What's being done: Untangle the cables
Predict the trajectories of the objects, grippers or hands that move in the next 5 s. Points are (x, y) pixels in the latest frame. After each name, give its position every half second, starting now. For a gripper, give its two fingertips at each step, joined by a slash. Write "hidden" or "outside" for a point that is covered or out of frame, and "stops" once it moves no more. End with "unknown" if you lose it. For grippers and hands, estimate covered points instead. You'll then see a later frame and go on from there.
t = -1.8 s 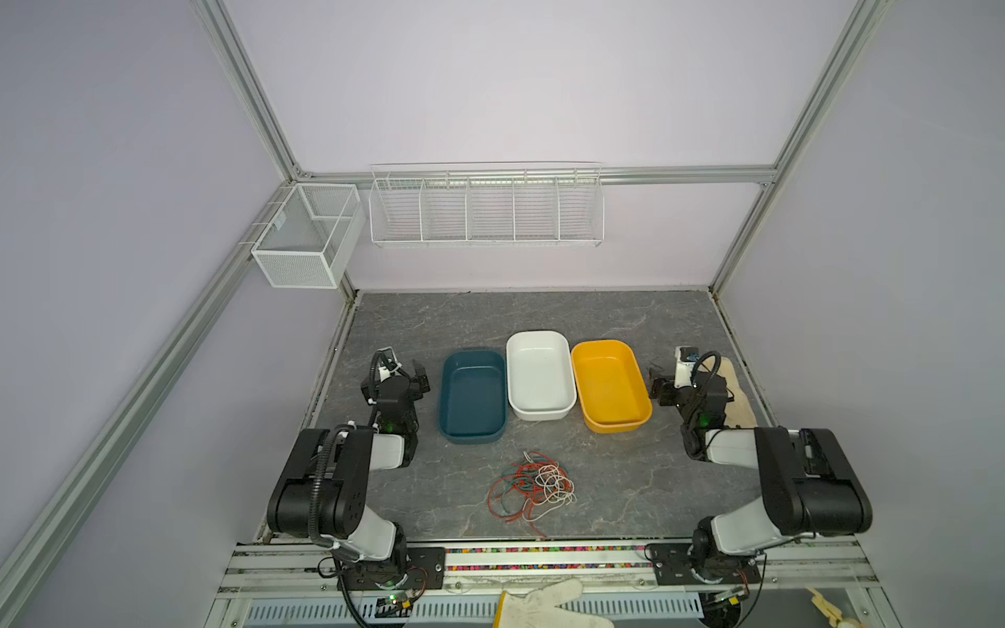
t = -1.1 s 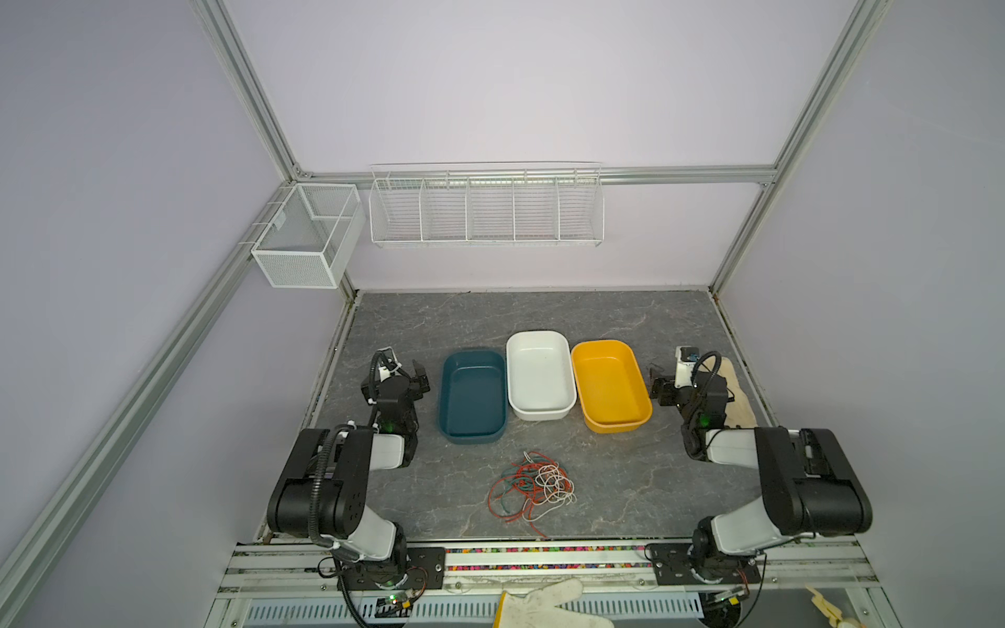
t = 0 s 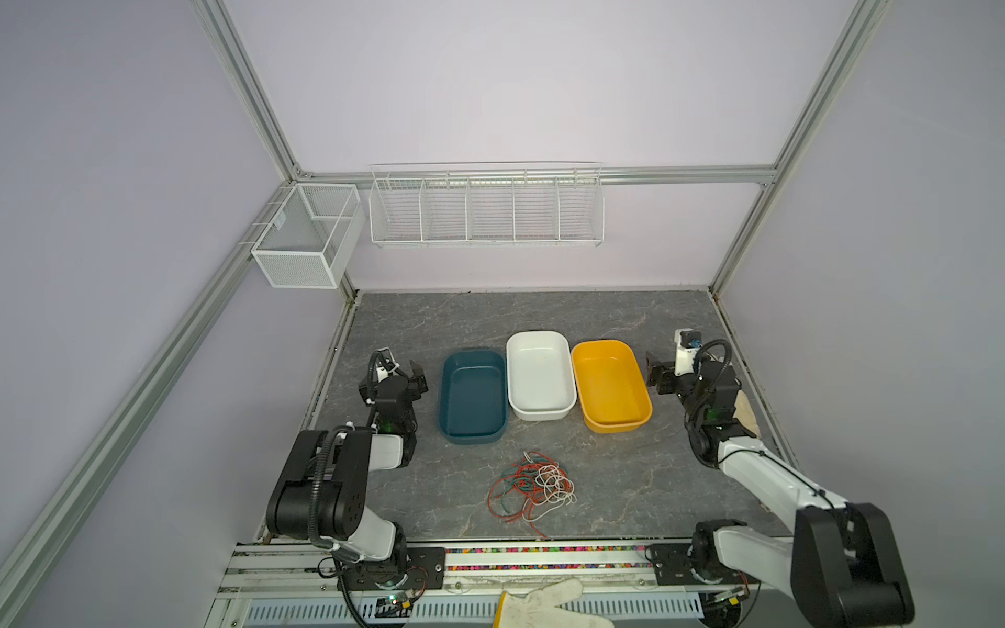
red cable: (517, 491) (517, 491) (517, 491) (517, 491) (516, 492) (513, 497) (518, 499) (533, 501) (543, 500) (541, 487) (537, 476)
red cable: (534, 482) (534, 482) (534, 482) (534, 482) (534, 482) (535, 485) (543, 487) (559, 488) (567, 479) (573, 470) (563, 471)
white cable: (548, 487) (548, 487) (548, 487) (548, 487) (548, 487) (545, 488) (548, 487) (558, 480) (564, 473) (577, 461) (573, 465)
green cable: (523, 488) (523, 488) (523, 488) (523, 488) (523, 488) (524, 488) (532, 487) (547, 487) (553, 482) stops
left gripper: (378, 363)/(416, 363) (344, 339)/(367, 323) (441, 388)/(454, 371) (477, 433)/(484, 416) (508, 471)/(511, 454) (520, 482)/(520, 464) (529, 482)/(528, 466) (540, 482)/(537, 466) (539, 485)/(536, 469) (527, 475)/(527, 461) (521, 467)/(522, 455)
right gripper: (649, 356)/(678, 358) (641, 344)/(647, 375) (575, 432)/(601, 457) (568, 466)/(587, 472) (563, 493)/(575, 483) (565, 492)/(573, 482) (570, 482)/(576, 474) (578, 472)/(583, 466) (590, 463)/(594, 458) (610, 454)/(613, 451) (591, 458)/(596, 454)

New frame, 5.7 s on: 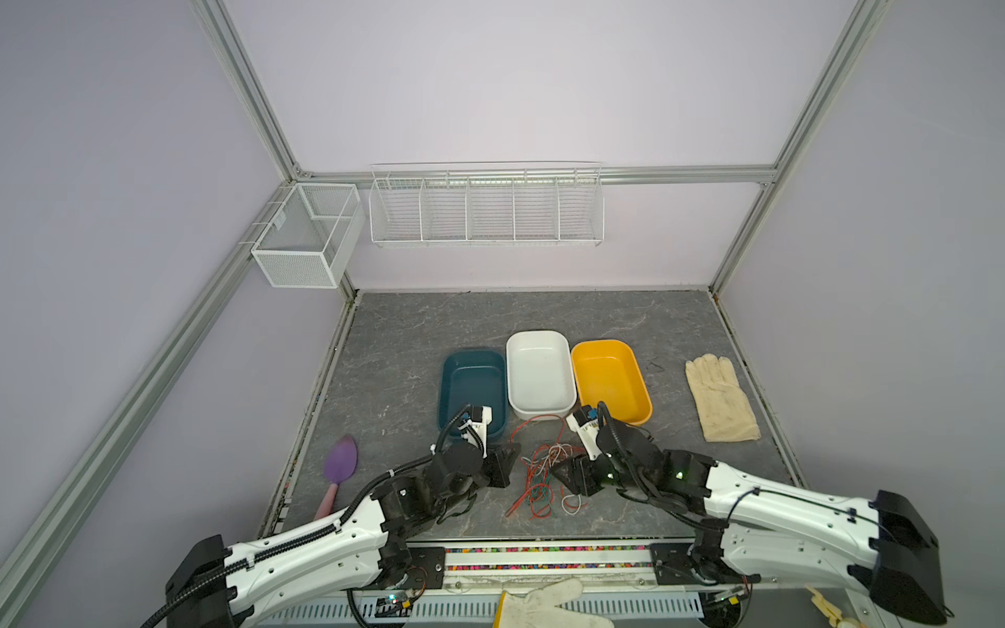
red cable: (531, 462) (529, 470) (516, 461) (504, 435) (498, 401) (493, 369) (545, 333) (590, 329) (609, 337) (615, 360) (612, 377)
left gripper: (515, 457)/(517, 449) (511, 450)/(511, 445) (497, 436)/(496, 431) (484, 405)/(482, 400) (479, 372)/(477, 366) (479, 339)/(477, 333) (528, 303)/(525, 298) (576, 302)/(573, 297) (597, 314)/(594, 310) (605, 343)/(602, 338) (604, 367)/(600, 364)
right gripper: (551, 469)/(559, 463) (548, 462)/(555, 459) (563, 453)/(576, 472) (592, 447)/(606, 477) (630, 438)/(644, 473) (667, 430)/(681, 469) (675, 433)/(689, 474) stops

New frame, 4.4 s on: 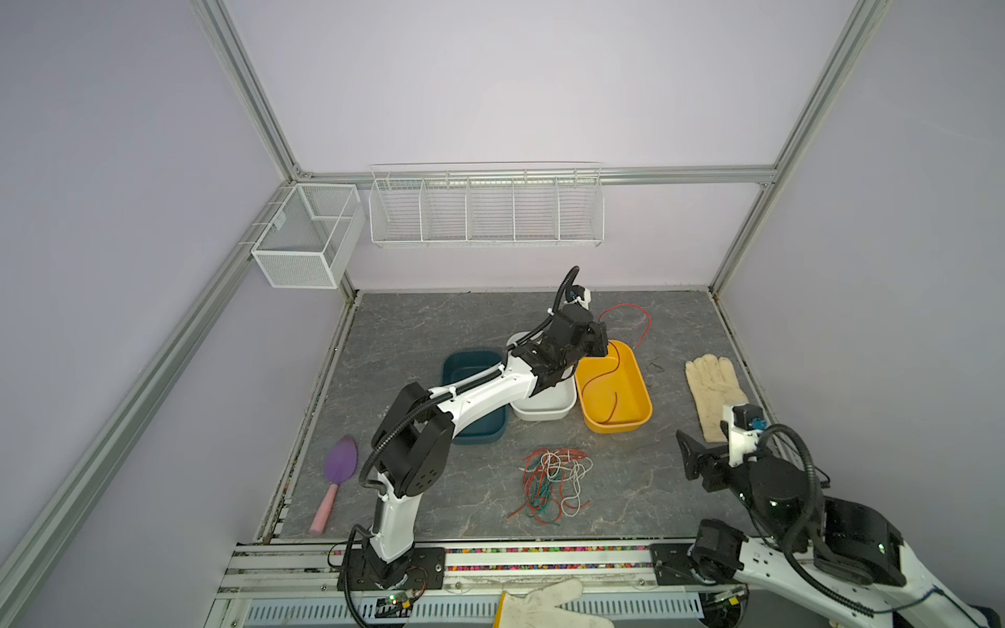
red cable: (616, 355) (613, 375) (609, 381) (609, 380) (606, 378) stops
left gripper: (606, 336)/(603, 331) (604, 365)/(600, 361) (606, 375)/(599, 373) (604, 379)/(595, 378) (607, 372)/(591, 372) (600, 367)/(586, 366) (581, 344)/(575, 333) (545, 345)/(544, 326) (493, 381)/(492, 357) (484, 393)/(483, 365) (487, 394)/(485, 366)
right gripper: (677, 430)/(691, 473) (677, 430)/(691, 473) (677, 430)/(691, 473) (677, 430)/(691, 473) (677, 430)/(691, 473) (675, 430)/(689, 472) (660, 427)/(675, 468) (627, 432)/(643, 469) (573, 452)/(592, 478) (563, 458)/(579, 477) (564, 454)/(573, 465)

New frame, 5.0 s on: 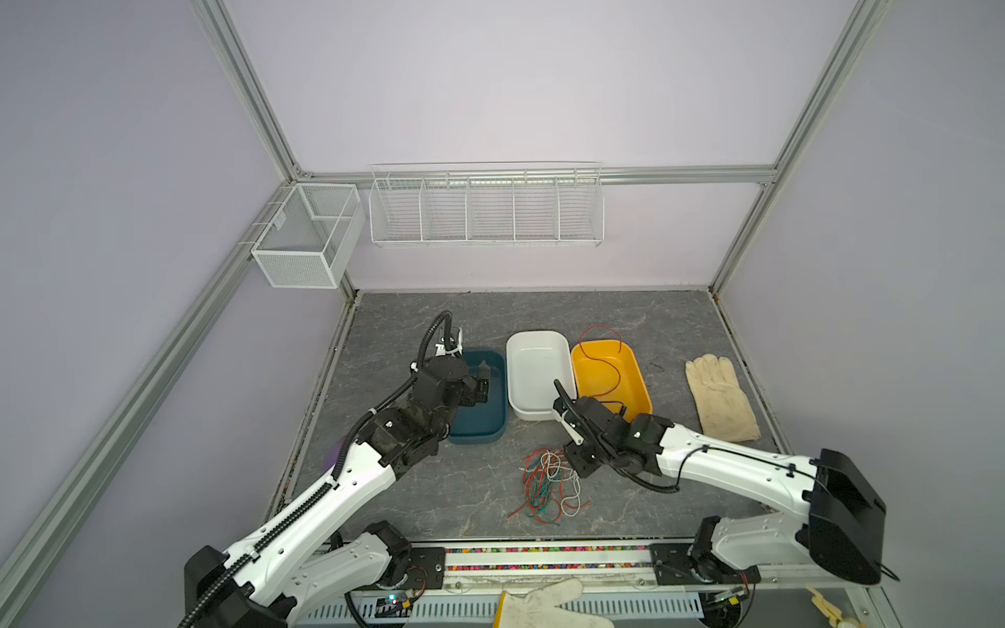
red cable: (545, 479) (543, 472) (542, 456) (543, 440) (547, 440) (548, 435) (548, 436) (565, 411) (579, 398) (596, 387) (623, 375)
white cable: (561, 477) (559, 471) (565, 462) (573, 451) (568, 456) (569, 457) (566, 464) (567, 458) (559, 467) (554, 472) (550, 472)
green cable: (542, 493) (542, 485) (542, 472) (546, 455) (549, 451) (550, 449) (547, 458) (551, 457) (548, 460) stops
left gripper: (487, 394)/(485, 366) (491, 397)/(491, 368) (498, 405)/(504, 376) (504, 410)/(517, 378) (519, 452)/(519, 429) (531, 457)/(532, 440) (531, 461)/(532, 446) (537, 460)/(535, 453) (534, 462)/(532, 456) (528, 464)/(527, 458) (520, 465)/(520, 458)
right gripper: (564, 454)/(573, 465) (562, 442)/(566, 447) (561, 418)/(565, 422) (557, 399)/(561, 402) (554, 399)/(557, 402) (544, 403)/(547, 406) (553, 396)/(555, 400) (577, 375)/(578, 380) (592, 364)/(594, 369) (625, 343)/(625, 348) (679, 314)/(676, 320)

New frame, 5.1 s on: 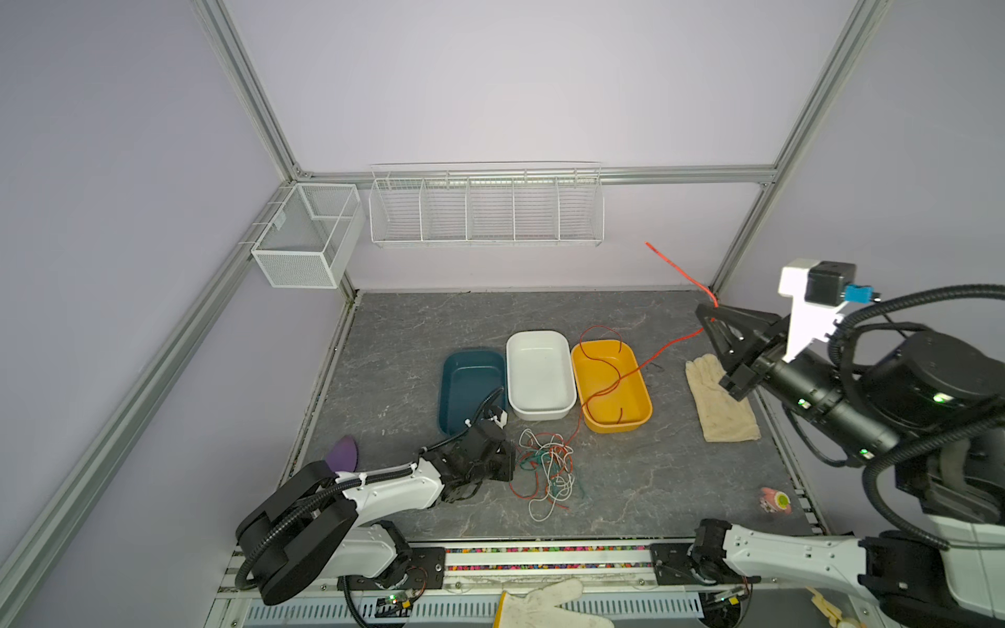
red cable: (636, 367) (672, 350) (707, 325) (706, 315) (654, 335) (645, 342) (634, 351) (632, 356) (620, 366) (614, 382) (614, 388)
left gripper: (517, 465)/(517, 458) (513, 462)/(513, 455) (512, 457)/(512, 451) (514, 452)/(514, 445) (514, 431)/(515, 409) (474, 416)/(474, 384) (457, 425)/(454, 393) stops
right gripper: (702, 306)/(699, 312) (748, 278)/(741, 284) (793, 243)/(784, 251) (785, 241)/(775, 249) (718, 251)/(712, 257) (697, 254)/(692, 261) (675, 283)/(669, 289) (670, 296)/(664, 301) (635, 325)/(630, 330) (611, 349)/(609, 355) (602, 363)/(602, 368)

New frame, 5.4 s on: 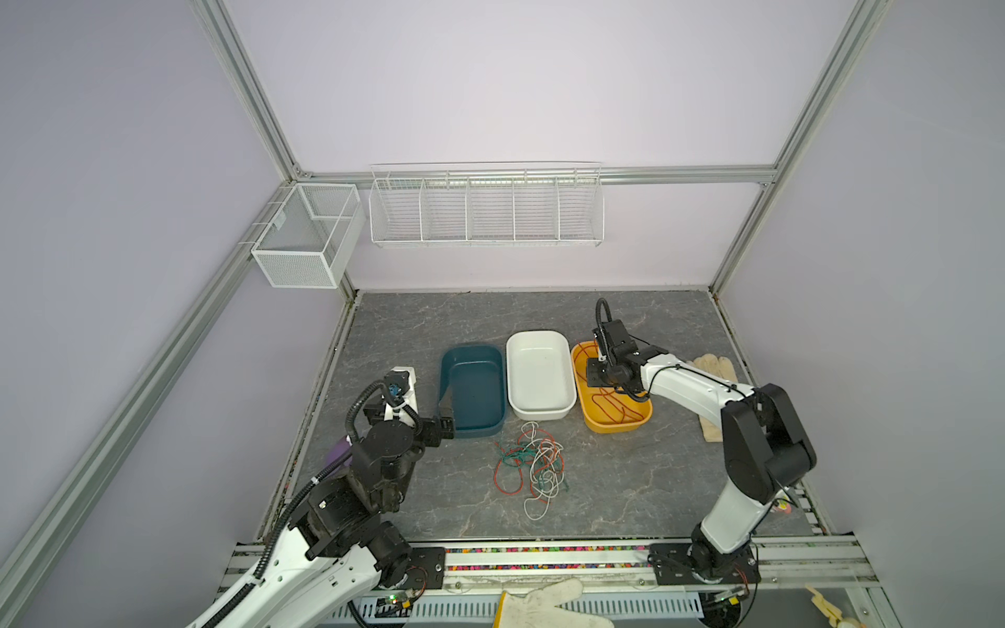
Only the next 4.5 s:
right gripper: (594, 375)/(597, 380) (589, 381)/(594, 386) (592, 372)/(597, 377) (595, 362)/(601, 367) (595, 351)/(603, 356) (594, 354)/(601, 357) (596, 355)/(602, 358) (603, 356)/(608, 360) stops

